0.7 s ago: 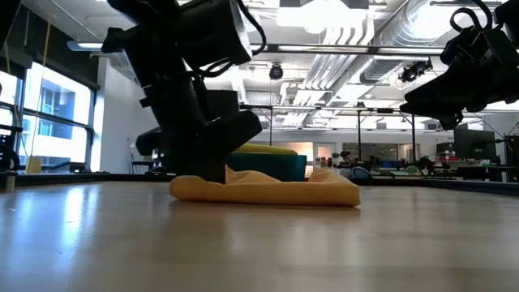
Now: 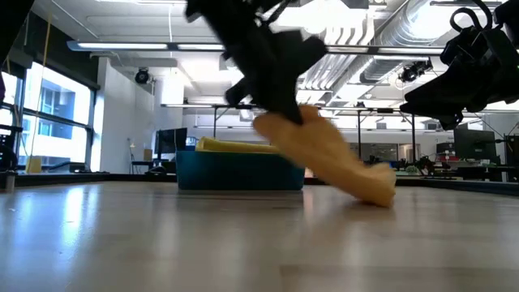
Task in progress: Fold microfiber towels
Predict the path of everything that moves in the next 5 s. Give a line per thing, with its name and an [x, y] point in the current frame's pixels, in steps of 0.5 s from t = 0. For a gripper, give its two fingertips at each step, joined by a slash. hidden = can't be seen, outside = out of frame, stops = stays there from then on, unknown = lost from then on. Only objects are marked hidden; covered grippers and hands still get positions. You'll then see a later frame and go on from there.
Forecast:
orange microfiber towel: [330, 157] [306, 141] [280, 137] [253, 137] [236, 138] [236, 141] stops
robot's left gripper: [294, 123]/[295, 123] [294, 98]/[295, 98] [280, 107]/[282, 107] [224, 111]/[225, 111] [210, 120]/[214, 121] [204, 73]/[212, 72] [147, 48]/[152, 46] [177, 46]/[177, 38] [167, 33]/[165, 24] [157, 32]/[153, 22] [151, 37]/[146, 27]

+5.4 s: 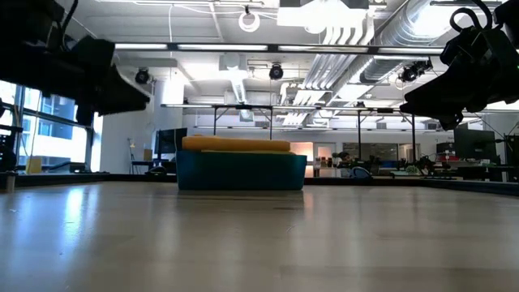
robot's left gripper: [145, 97]/[148, 91] [140, 115]/[142, 111] [141, 101]/[143, 95] [140, 92]/[143, 86] stops
robot's right gripper: [404, 99]/[399, 109] [404, 97]/[399, 107] [407, 68]/[402, 80] [401, 67]/[398, 79] [393, 82]/[395, 91] stops

